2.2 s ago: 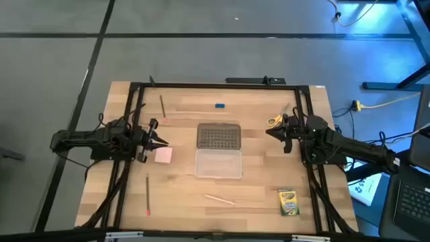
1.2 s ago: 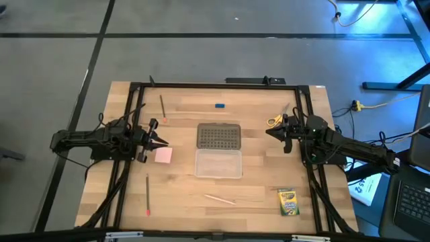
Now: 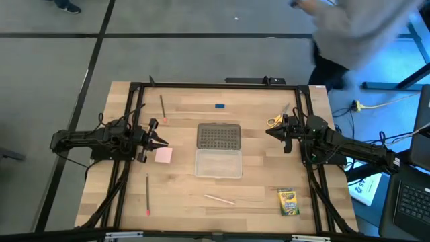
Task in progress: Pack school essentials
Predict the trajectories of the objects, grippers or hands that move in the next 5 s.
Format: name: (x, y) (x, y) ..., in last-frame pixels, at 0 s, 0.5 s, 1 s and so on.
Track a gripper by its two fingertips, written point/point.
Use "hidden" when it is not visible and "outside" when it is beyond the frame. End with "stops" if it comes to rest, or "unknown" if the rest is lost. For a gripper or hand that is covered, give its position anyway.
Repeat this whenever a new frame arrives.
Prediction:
robot's left gripper: (168, 145)/(168, 146) (164, 130)/(163, 132) (175, 129)/(175, 131) (172, 140)/(172, 141) (176, 142)/(176, 143) (175, 140)/(176, 140) (170, 136)/(172, 137) (170, 137)/(172, 138) (170, 136)/(173, 136) (167, 135)/(171, 136) (164, 130)/(172, 130)
robot's right gripper: (266, 132)/(266, 131) (267, 134)/(267, 134) (276, 131)/(276, 131) (276, 130)/(276, 129) (275, 134)/(275, 134) stops

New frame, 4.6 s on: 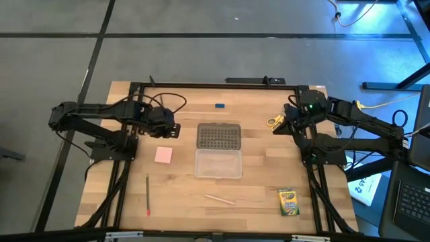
robot's left gripper: (167, 135)/(171, 135) (164, 128)/(172, 128) (167, 124)/(174, 123) (164, 121)/(171, 120) (161, 121)/(168, 120) (162, 120)/(169, 120) (162, 120)/(168, 120) (162, 120)/(167, 120) (162, 119)/(164, 119) (164, 120)/(164, 120) (167, 120)/(168, 120)

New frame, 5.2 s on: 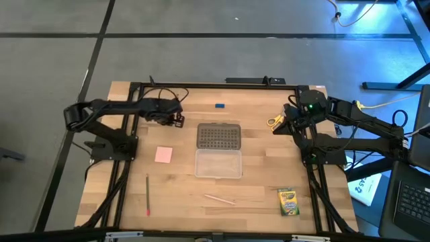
dark pencil with red eraser: hidden (182, 122) (208, 135) (211, 145) (215, 154) (216, 157) (214, 156) (214, 158) (216, 167) stops
robot's left gripper: (170, 121)/(171, 121) (177, 130)/(177, 130) (196, 144)/(196, 145) (206, 160)/(206, 161) (204, 161)/(204, 162) (200, 159)/(200, 160) (199, 158)/(199, 159) (199, 156)/(199, 159) (199, 157)/(199, 160) (195, 152)/(196, 156) (187, 157)/(188, 161)

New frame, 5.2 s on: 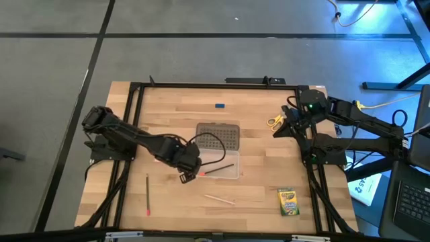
yellow-handled scissors: (277, 118) (277, 118) hidden hidden (277, 118) (277, 118) (276, 117) (275, 116) hidden (245, 122) (229, 143)
robot's left gripper: (186, 159)/(187, 163) (186, 152)/(188, 156) stops
robot's right gripper: (273, 137)/(273, 137) (273, 120)/(273, 120) (269, 125)/(270, 124) (265, 123)/(269, 120) (266, 123)/(269, 119) (266, 125)/(270, 122) (268, 125)/(269, 124) (268, 125)/(268, 124) (265, 128)/(265, 128) (248, 139)/(248, 139) (238, 157)/(237, 156)

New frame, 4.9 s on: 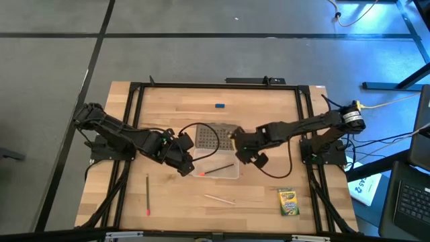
yellow-handled scissors: (232, 139) (223, 154) (220, 160) (219, 161) stops
robot's left gripper: (186, 149)/(188, 153) (186, 152)/(188, 155) (187, 151)/(188, 155) (187, 151)/(188, 155) (187, 151)/(188, 155) (187, 151)/(188, 155) (186, 151)/(188, 155) (178, 156)/(181, 159) (172, 168)/(175, 170) (176, 177)/(178, 180) (176, 181)/(178, 184)
robot's right gripper: (240, 152)/(239, 151) (236, 168)/(235, 167) (234, 170)/(233, 169) (235, 170)/(233, 170) (234, 170)/(231, 169) (236, 170)/(232, 168) (239, 166)/(236, 163) (255, 153)/(254, 149) (263, 167)/(261, 163) (252, 192)/(250, 187) (241, 209)/(239, 204)

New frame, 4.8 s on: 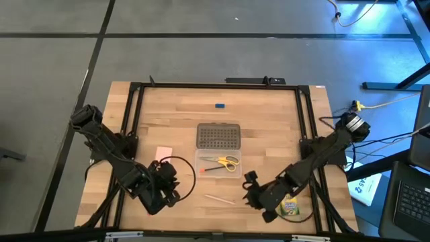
robot's right gripper: (245, 203)/(243, 199) (239, 207)/(237, 201) (234, 206)/(232, 196) (231, 206)/(229, 197) (231, 205)/(230, 197) (232, 204)/(231, 197) (233, 203)/(232, 196) (234, 204)/(233, 198) (235, 203)/(235, 199) stops

